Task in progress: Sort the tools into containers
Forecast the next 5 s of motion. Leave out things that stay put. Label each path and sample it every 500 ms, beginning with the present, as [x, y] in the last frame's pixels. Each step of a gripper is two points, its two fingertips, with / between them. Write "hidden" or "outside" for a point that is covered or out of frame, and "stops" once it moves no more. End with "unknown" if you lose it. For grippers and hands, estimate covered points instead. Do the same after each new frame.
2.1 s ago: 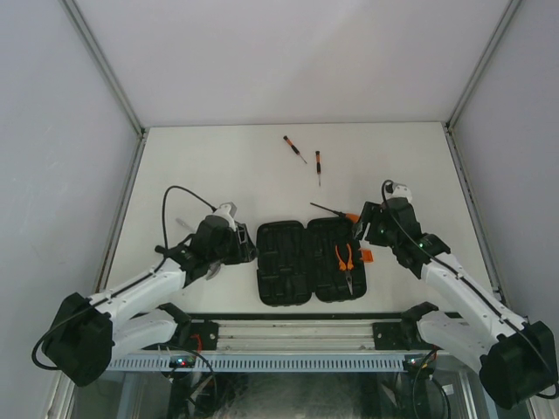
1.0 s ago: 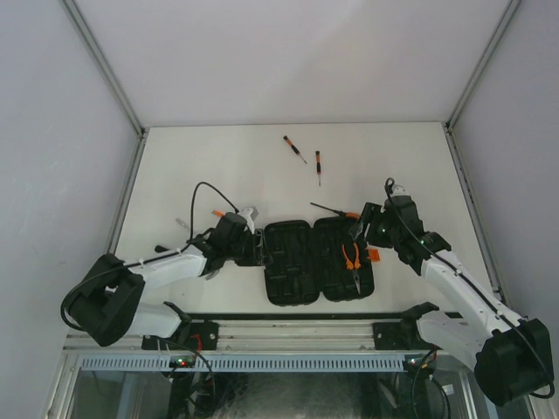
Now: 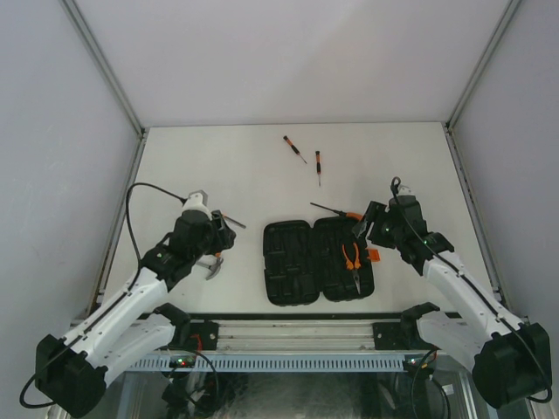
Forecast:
claw hammer with black grip: [189, 260] [189, 260] [189, 260] [188, 260] [188, 258] [190, 257] [212, 248] [236, 237] [250, 233] [255, 234] [257, 244]
robot's left gripper: [219, 237]/[233, 233] [193, 248]/[207, 240] [183, 263]/[193, 254] [189, 266]/[196, 260] [195, 260]/[195, 260] [195, 259]/[195, 259] [213, 250]/[213, 250] [238, 239]/[238, 239] [254, 239]/[254, 239] [257, 240]/[257, 240] [251, 236]/[260, 234]
robot's right gripper: [356, 229]/[372, 234] [355, 229]/[372, 234] [354, 231]/[370, 235] [354, 232]/[370, 237] [354, 232]/[371, 236] [356, 230]/[372, 235] [329, 237]/[346, 236] [279, 258]/[294, 253] [262, 267]/[276, 262] [253, 267]/[261, 264] [260, 266]/[263, 265]

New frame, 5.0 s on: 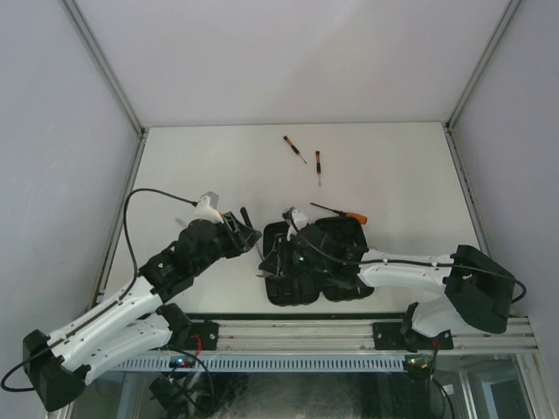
claw hammer with black grip: [257, 244] [278, 239] [282, 233] [278, 233] [275, 236] [272, 245] [267, 252] [265, 252] [265, 253] [272, 249] [283, 244]
robot's left gripper: [250, 236]/[259, 233] [241, 228]/[256, 225] [251, 222]/[267, 219] [258, 211]/[270, 207] [265, 205]/[266, 205] [263, 218]/[264, 217] [260, 226]/[262, 226] [260, 225]/[262, 224] [260, 225]/[262, 225] [260, 225]/[262, 225] [257, 223]/[267, 221]
robot's right gripper: [261, 266]/[264, 265] [286, 251]/[290, 250] [299, 248]/[301, 248] [296, 252]/[297, 251] [293, 256]/[294, 254] [301, 251]/[307, 246] [294, 252]/[305, 245] [271, 268]/[281, 261] [269, 273]/[277, 267] [274, 272]/[275, 271] [280, 270]/[281, 270]

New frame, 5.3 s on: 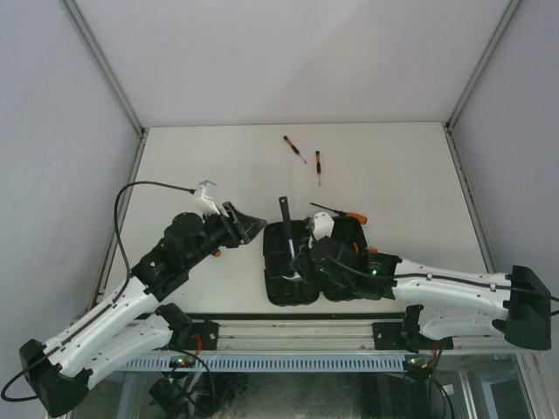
claw hammer with black grip: [290, 240] [330, 243] [337, 250] [338, 250] [338, 251] [339, 251] [338, 251] [333, 253] [330, 255] stops
robot's left gripper: [253, 222]/[264, 221] [250, 224]/[263, 223] [259, 240]/[269, 239] [260, 254]/[268, 254] [261, 248]/[268, 247] [267, 242]/[268, 242] [264, 245]/[264, 245] [257, 249]/[257, 249] stops
robot's right gripper: [295, 262]/[295, 261] [336, 265]/[337, 265] [339, 271]/[340, 271] [340, 272]/[341, 272] [340, 273]/[341, 273] [340, 273]/[340, 273] [337, 272]/[338, 272] [334, 273]/[335, 273] [332, 276]/[333, 276] [330, 275]/[334, 275] [332, 271]/[335, 271]

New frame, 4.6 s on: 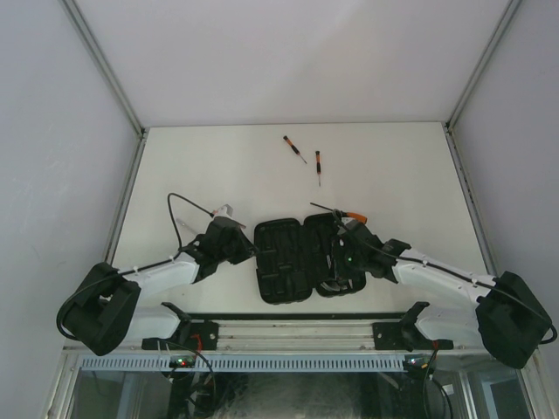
robot's left gripper: [257, 250]/[257, 250] [257, 250]/[257, 250] [257, 250]/[257, 250] [256, 250]/[256, 250] [253, 252]/[253, 252] [253, 252]/[253, 252] [252, 252]/[252, 252] [252, 253]/[252, 253] [252, 253]/[252, 253] [251, 252]/[251, 252] [245, 240]/[252, 237]
robot's right gripper: [330, 275]/[335, 274] [332, 272]/[334, 272] [332, 274]/[332, 274] [331, 276]/[331, 276] [327, 272]/[329, 271] [324, 253]/[325, 253] [326, 257]/[327, 257] [324, 257]/[324, 257] [323, 261]/[323, 261] [318, 249]/[323, 247] [343, 230]/[354, 229]

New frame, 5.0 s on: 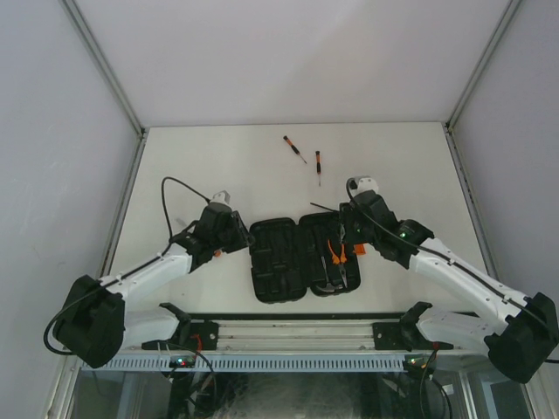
long screwdriver with orange handle: [341, 213] [341, 213] [341, 213] [341, 213] [345, 209] [349, 207] [358, 201] [353, 196] [335, 199] [317, 201] [289, 225]
robot's left gripper: [246, 241]/[252, 238] [237, 231]/[245, 229] [228, 236]/[236, 235] [226, 238]/[235, 236] [227, 238]/[235, 237] [225, 237]/[234, 236] [222, 231]/[231, 229] [224, 222]/[234, 221] [230, 225]/[242, 224] [228, 225]/[242, 224] [225, 218]/[240, 219]
robot's right gripper: [341, 230]/[352, 229] [357, 221]/[372, 222] [353, 211]/[369, 211] [352, 215]/[366, 213] [351, 221]/[362, 219] [352, 221]/[358, 220] [359, 218]/[366, 218] [352, 210]/[358, 210] [331, 216]/[336, 214] [318, 225]/[324, 221] [297, 239]/[301, 232]

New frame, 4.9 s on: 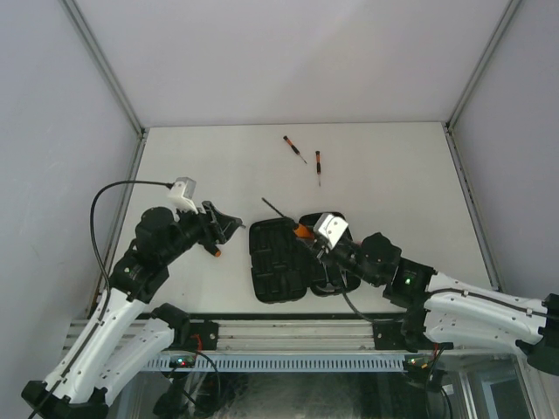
long screwdriver with orange handle: [291, 222] [278, 244] [272, 257] [272, 257] [271, 256] [269, 250] [266, 242] [263, 234] [265, 237] [272, 241] [286, 234]
robot's left gripper: [225, 218]/[240, 219] [243, 226]/[257, 232] [268, 247]/[278, 258] [276, 258]/[279, 262] [277, 260]/[277, 260] [268, 247]/[268, 247] [263, 234]/[263, 234] [266, 233]/[266, 233] [273, 239]/[273, 239] [275, 240]/[277, 243] [280, 249]/[283, 254]
robot's right gripper: [299, 236]/[304, 229] [288, 256]/[289, 249] [293, 250]/[293, 243] [292, 252]/[292, 245] [294, 257]/[294, 239] [296, 253]/[305, 231] [298, 233]/[315, 223] [284, 223]/[299, 225] [282, 213]/[292, 218] [285, 213]/[289, 215] [299, 203]/[302, 204]

